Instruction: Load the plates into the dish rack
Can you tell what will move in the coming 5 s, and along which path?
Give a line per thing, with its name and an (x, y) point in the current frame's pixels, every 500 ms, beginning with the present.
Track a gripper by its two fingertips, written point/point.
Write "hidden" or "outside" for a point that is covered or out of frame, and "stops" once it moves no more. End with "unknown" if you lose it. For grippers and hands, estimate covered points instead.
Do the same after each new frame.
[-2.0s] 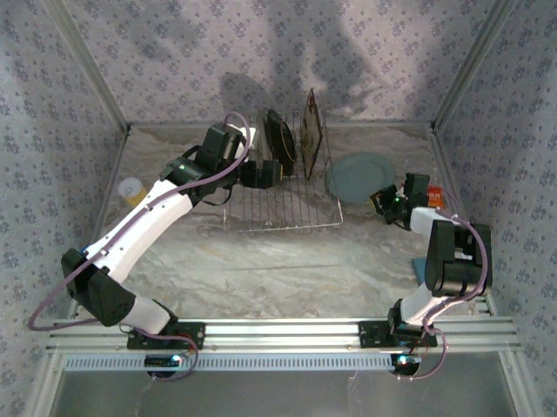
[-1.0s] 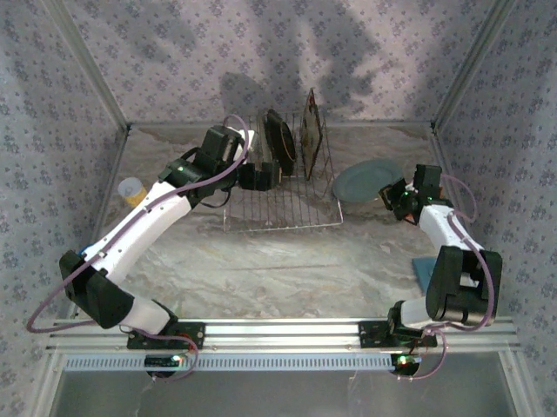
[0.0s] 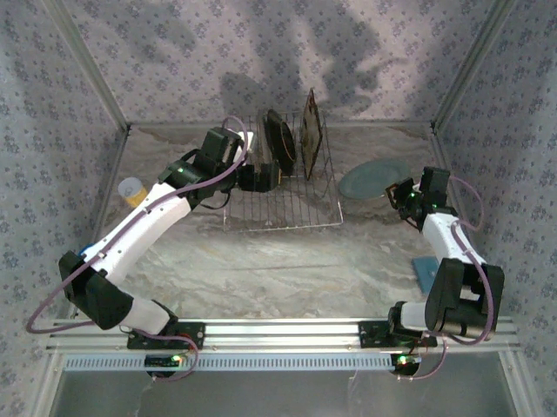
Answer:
gray-green round plate: (375, 178) (380, 173) (384, 164) (388, 152) (383, 144) (378, 136) (376, 133) (378, 134) (378, 133) (375, 133) (371, 132)
robot's left gripper: (243, 173)/(274, 175) (243, 172)/(274, 174) (243, 173)/(274, 173) (246, 180)/(276, 173) (263, 176)/(288, 161) (283, 173)/(306, 156) (303, 165)/(323, 146) (319, 156)/(338, 138) (329, 152)/(345, 136) (333, 148)/(344, 137) (339, 137)/(341, 135)
robot's right gripper: (387, 190)/(387, 190) (392, 186)/(392, 186) (396, 181)/(396, 181) (401, 170)/(401, 170) (398, 162)/(398, 162) (393, 156)/(393, 157) (392, 154)/(392, 154) (392, 154)/(392, 154) (393, 154)/(393, 154) (392, 154)/(392, 154) (387, 158)/(387, 158)

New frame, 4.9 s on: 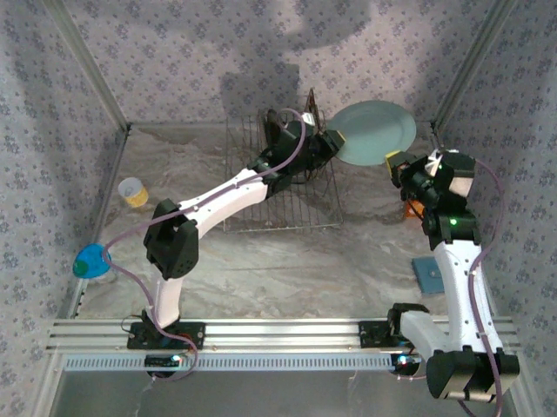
gray-green round plate: (371, 133) (371, 128) (366, 134) (357, 142) (349, 146) (334, 138) (257, 125) (250, 141) stops
robot's left gripper: (338, 144)/(342, 140) (340, 133)/(341, 131) (338, 135)/(339, 133) (325, 141)/(326, 140) (323, 141)/(324, 140) (303, 126)/(305, 125) (222, 117)/(223, 116) (216, 132)/(217, 131) stops
robot's right gripper: (388, 156)/(388, 156) (387, 156)/(387, 157) (384, 156)/(385, 167) (386, 138)/(390, 165) (391, 134)/(398, 160) (384, 121)/(396, 139) (359, 118)/(371, 128) (304, 131)/(314, 135) (279, 138)/(288, 140) (275, 135)/(280, 136) (277, 132)/(278, 133)

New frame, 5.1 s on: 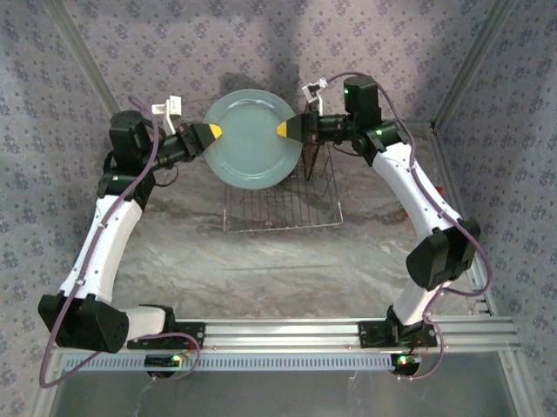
robot's left gripper: (219, 131)/(219, 130) (217, 132)/(220, 129) (211, 136)/(220, 128) (190, 137)/(206, 129) (181, 142)/(200, 134) (168, 146)/(194, 138) (160, 151)/(189, 144) (163, 148)/(192, 139) stops
robot's right gripper: (277, 132)/(278, 132) (277, 133)/(278, 133) (277, 138)/(278, 139) (280, 138)/(282, 138) (271, 131)/(273, 131) (259, 132)/(262, 132) (251, 130)/(254, 129) (258, 125)/(260, 124) (259, 128)/(261, 128) (258, 130)/(260, 130) (255, 134)/(257, 134)

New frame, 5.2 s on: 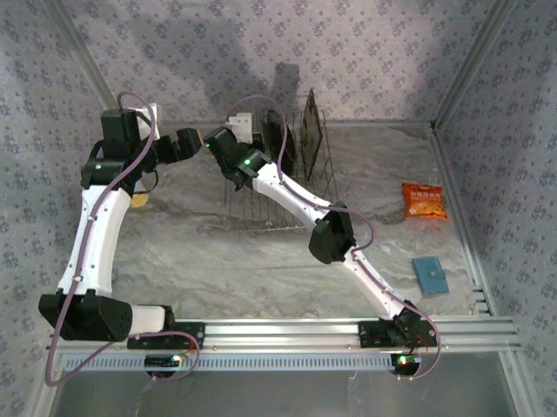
robot's left gripper: (167, 147)/(196, 138) (168, 150)/(197, 142) (169, 151)/(197, 143) (169, 153)/(197, 143) (169, 153)/(197, 144) (168, 157)/(196, 147) stops
robot's right gripper: (254, 135)/(256, 135) (254, 137)/(256, 137) (252, 139)/(255, 139) (253, 139)/(255, 139) (252, 140)/(256, 140) (248, 145)/(257, 145) (246, 148)/(260, 147) (246, 148)/(261, 146) (242, 142)/(265, 139) (244, 138)/(268, 136) (249, 132)/(275, 129)

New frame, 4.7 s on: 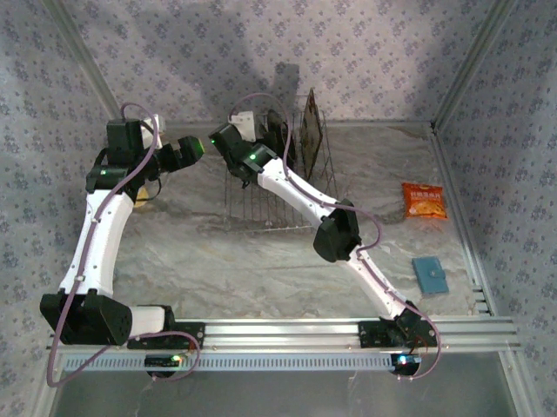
robot's left gripper: (171, 158)/(198, 147) (170, 156)/(197, 145) (166, 150)/(194, 140) (162, 145)/(192, 139) (158, 155)/(190, 153) (157, 173)/(190, 175) (153, 193)/(186, 194) (157, 205)/(189, 205) (165, 204)/(195, 205) (164, 198)/(194, 199) (162, 198)/(191, 198)
robot's right gripper: (244, 138)/(269, 136) (258, 118)/(286, 118) (272, 123)/(302, 123) (326, 130)/(364, 135) (373, 151)/(410, 161) (375, 166)/(408, 172) (383, 178)/(414, 188) (379, 191)/(410, 196) (376, 197)/(407, 200) (374, 197)/(404, 200) (366, 203)/(395, 203)

